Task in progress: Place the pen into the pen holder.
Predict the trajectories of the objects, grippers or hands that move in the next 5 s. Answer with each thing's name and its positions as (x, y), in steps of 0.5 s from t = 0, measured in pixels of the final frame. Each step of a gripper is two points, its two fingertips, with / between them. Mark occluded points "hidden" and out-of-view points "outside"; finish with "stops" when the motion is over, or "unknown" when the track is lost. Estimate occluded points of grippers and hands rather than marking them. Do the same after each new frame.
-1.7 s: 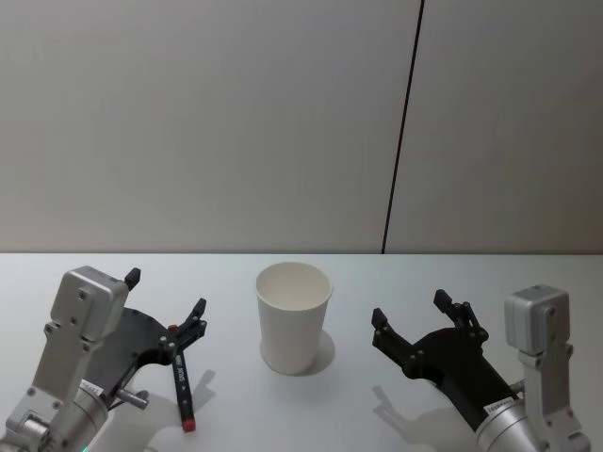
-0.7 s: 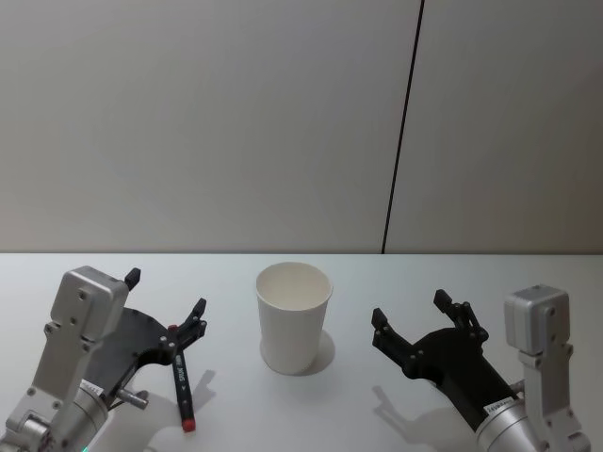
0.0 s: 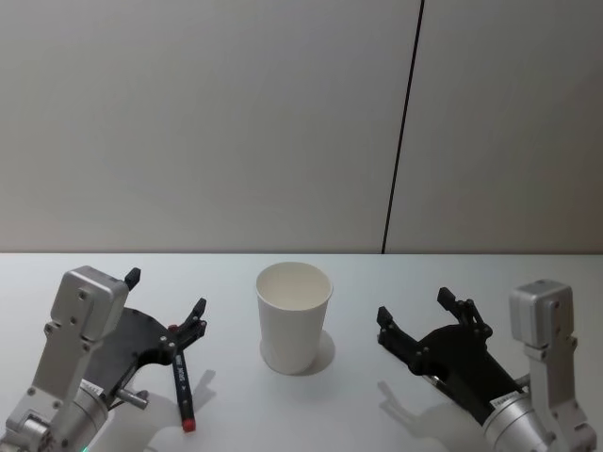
robot's right gripper: (384, 308)/(443, 289) (399, 318)/(457, 299) (397, 331)/(453, 310) (393, 346)/(448, 323) (396, 358)/(450, 336) (397, 366)/(451, 346) (398, 370)/(452, 352) (401, 370)/(449, 355) (413, 366)/(437, 359) (422, 365)/(431, 363) (421, 358)/(429, 356)

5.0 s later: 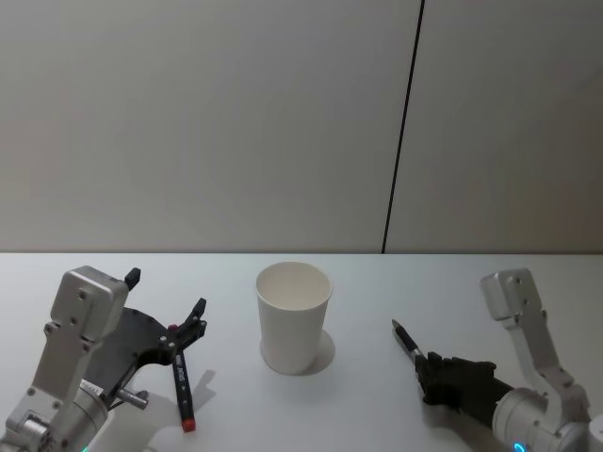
black and silver pen: (425, 364) (427, 315) (427, 264) (403, 221) (364, 209) (329, 212) (301, 218) (288, 227) (279, 239) (278, 261) (278, 284)
robot's right gripper: (421, 358)/(429, 356) (422, 317)/(431, 316) (429, 255)/(437, 254) (408, 208)/(415, 207) (362, 203)/(369, 200) (327, 208)/(334, 205) (302, 213)/(309, 210) (288, 223)/(295, 219) (279, 227)/(287, 223) (265, 230)/(292, 217) (255, 235)/(303, 213)

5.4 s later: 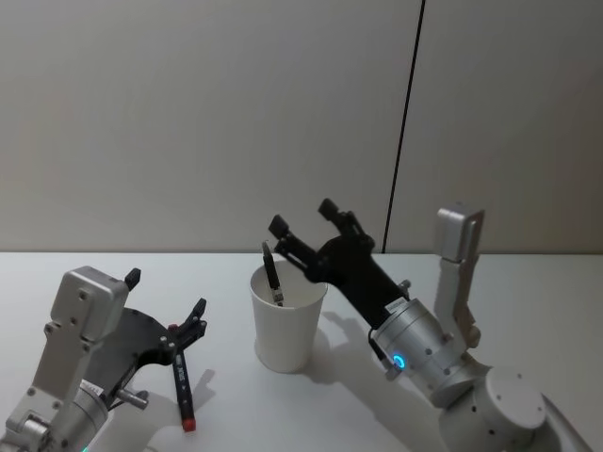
robot's left gripper: (135, 269)/(198, 300) (135, 269)/(198, 300) (135, 269)/(198, 300) (135, 269)/(198, 300) (135, 269)/(198, 300) (135, 269)/(198, 300) (136, 270)/(199, 301) (136, 288)/(198, 317) (140, 318)/(200, 346) (147, 337)/(204, 364) (149, 343)/(206, 367)
robot's right gripper: (277, 216)/(326, 199) (321, 197)/(371, 190) (337, 201)/(388, 196) (352, 249)/(408, 238) (371, 294)/(431, 277) (379, 310)/(440, 291) stops

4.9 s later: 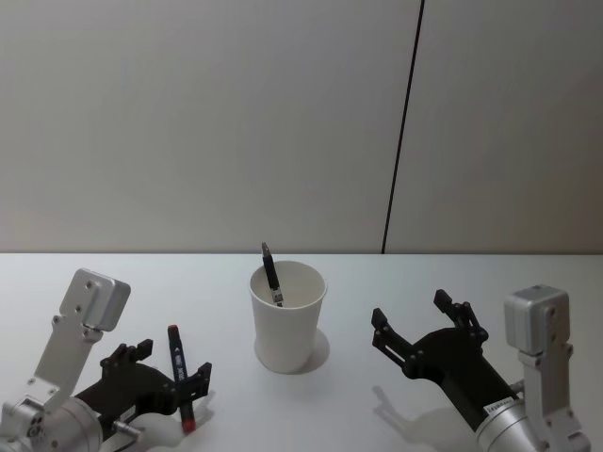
black marker with red ends: (181, 378) (181, 378) (181, 378) (181, 377) (181, 375) (181, 373) (181, 371) (178, 365) (171, 334) (180, 301) (188, 268)
robot's left gripper: (149, 342)/(205, 366) (154, 346)/(209, 369) (155, 348)/(210, 372) (154, 350)/(209, 374) (155, 352)/(210, 375) (164, 356)/(203, 372) (175, 362)/(188, 368) (173, 358)/(184, 363) (160, 326)/(172, 331) (147, 288)/(159, 292) (156, 248)/(169, 253)

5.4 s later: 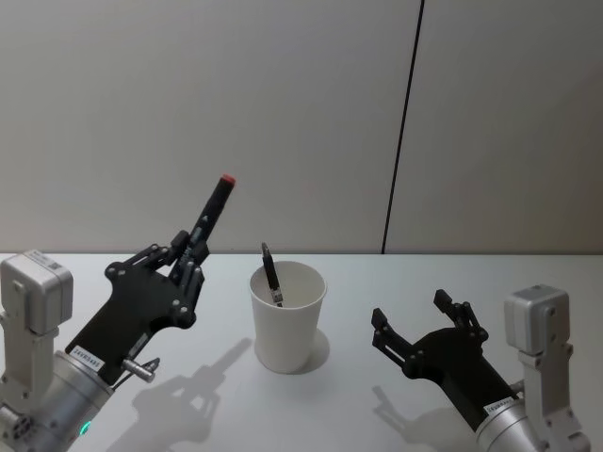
black marker with red ends: (195, 241) (235, 251) (276, 262) (310, 271) (320, 277) (323, 280) (325, 284) (334, 297) (332, 299) stops
robot's left gripper: (185, 233)/(197, 240) (231, 234)/(242, 242) (275, 246)/(284, 256) (307, 262)/(314, 272) (316, 266)/(323, 276) (319, 267)/(325, 277) (321, 269)/(328, 279) (332, 286)/(338, 295) (331, 287)/(336, 297) stops
robot's right gripper: (379, 310)/(440, 291) (379, 310)/(440, 291) (379, 310)/(440, 291) (379, 310)/(440, 291) (375, 314)/(434, 293) (374, 328)/(427, 302) (388, 317)/(430, 297) (397, 304)/(432, 290) (396, 301)/(431, 288) (391, 298)/(426, 286) (384, 293)/(421, 285)

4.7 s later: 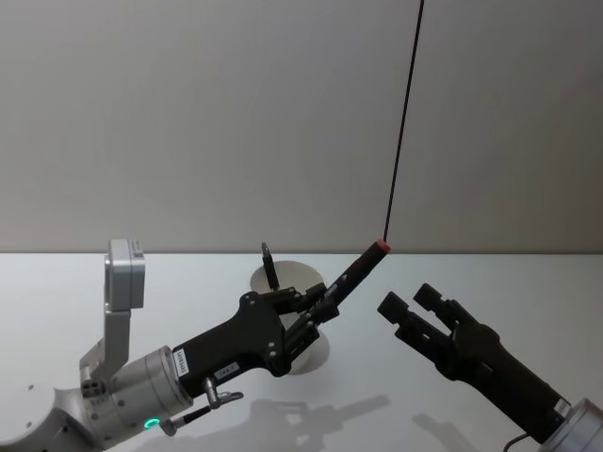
black marker with red ends: (330, 299) (330, 301) (330, 301) (330, 301) (330, 301) (330, 301) (330, 301) (330, 302) (331, 302) (335, 311) (340, 325)
robot's left gripper: (327, 287)/(333, 297) (328, 290)/(334, 299) (328, 290)/(334, 299) (328, 290)/(334, 300) (328, 290)/(334, 300) (328, 290)/(334, 300) (328, 290)/(334, 300) (328, 290)/(334, 300) (328, 290)/(334, 300) (328, 289)/(335, 300) (324, 277)/(346, 311)
robot's right gripper: (389, 296)/(425, 285) (379, 291)/(417, 285) (364, 283)/(404, 284) (349, 274)/(389, 280) (337, 266)/(378, 276) (334, 257)/(376, 270) (333, 251)/(377, 266) (338, 251)/(371, 262) (349, 255)/(362, 260) stops

